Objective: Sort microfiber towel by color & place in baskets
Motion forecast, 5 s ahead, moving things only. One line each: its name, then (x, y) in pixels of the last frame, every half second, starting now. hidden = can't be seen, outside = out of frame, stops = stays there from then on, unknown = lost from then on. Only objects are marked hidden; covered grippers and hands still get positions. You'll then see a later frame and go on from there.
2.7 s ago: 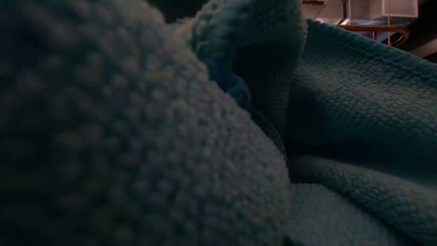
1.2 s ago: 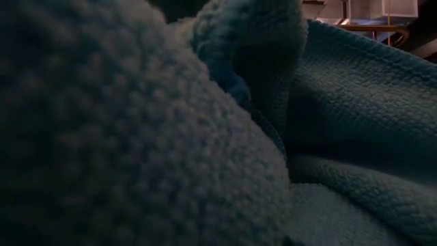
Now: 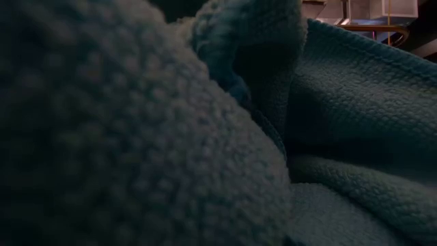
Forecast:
blue microfiber towel: (205, 130) (205, 130) (205, 130) (205, 130) (203, 129) (199, 127) (201, 129) (205, 130) (208, 133) (206, 139) (203, 141)

